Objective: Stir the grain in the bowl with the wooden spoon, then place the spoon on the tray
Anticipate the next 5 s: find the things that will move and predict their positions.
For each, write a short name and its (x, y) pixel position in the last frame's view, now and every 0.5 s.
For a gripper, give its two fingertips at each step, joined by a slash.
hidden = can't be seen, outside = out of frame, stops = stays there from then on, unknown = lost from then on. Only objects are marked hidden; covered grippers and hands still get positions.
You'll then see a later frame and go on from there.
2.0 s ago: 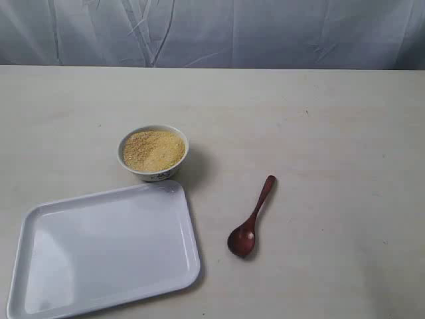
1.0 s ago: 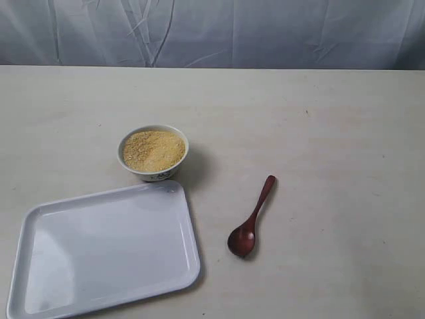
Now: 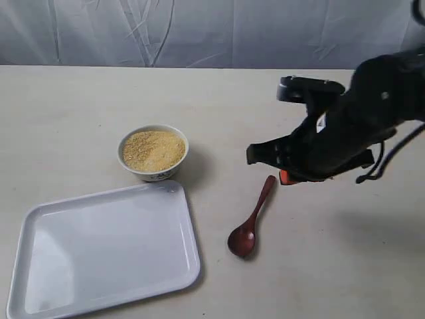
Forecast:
dark wooden spoon: (252, 218) (252, 218) (252, 218) (250, 212) (235, 180) (182, 138) (161, 132) (164, 139) stops
robot's right gripper: (284, 177)/(284, 177) (250, 175)/(264, 185) (251, 182)/(278, 199) (260, 194)/(267, 198) (252, 140)/(259, 145) (184, 80)/(190, 85) (181, 113)/(186, 117) (173, 114)/(185, 123) (183, 81)/(206, 90) (173, 102)/(194, 118) (196, 129)/(220, 136)

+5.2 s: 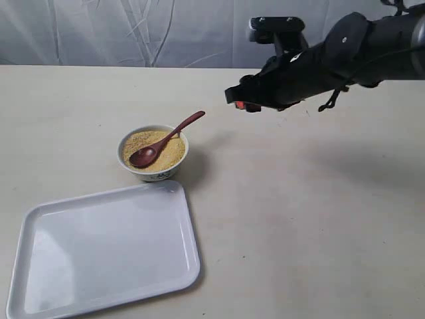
dark wooden spoon: (166, 140) (166, 140) (166, 140) (166, 140) (166, 140) (165, 122) (163, 84) (165, 79) (157, 104) (155, 110) (165, 111)
robot's right gripper: (237, 103)/(263, 98) (253, 139)/(279, 141) (181, 110)/(208, 101) (192, 120)/(209, 133) (181, 110)/(197, 128) (193, 113)/(196, 117) (188, 48)/(191, 52) (147, 45)/(152, 44) (146, 89)/(151, 87) (148, 60)/(153, 58) (144, 57)/(150, 56)

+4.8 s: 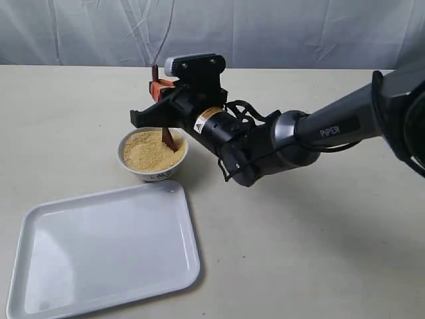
dark wooden spoon: (164, 112) (167, 110) (149, 92) (146, 91) (144, 91) (147, 94) (143, 118) (110, 228) (107, 237) (99, 228) (97, 227)
robot's right gripper: (152, 87)/(157, 86) (156, 85)/(162, 84) (138, 64)/(143, 62) (123, 89)/(128, 88) (134, 63)/(140, 62) (133, 61)/(138, 60) (119, 73)/(125, 69) (68, 241)/(70, 235) (53, 268)/(61, 238) (114, 166)/(115, 165) (337, 130)/(338, 130)

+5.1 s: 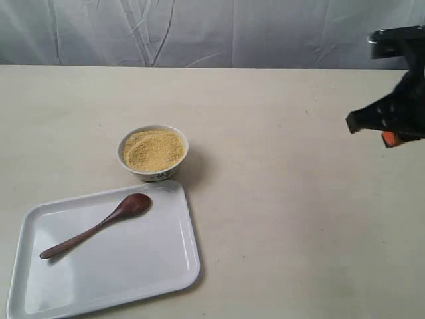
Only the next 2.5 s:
robot's right gripper: (382, 138)/(382, 138) outside outside outside outside outside

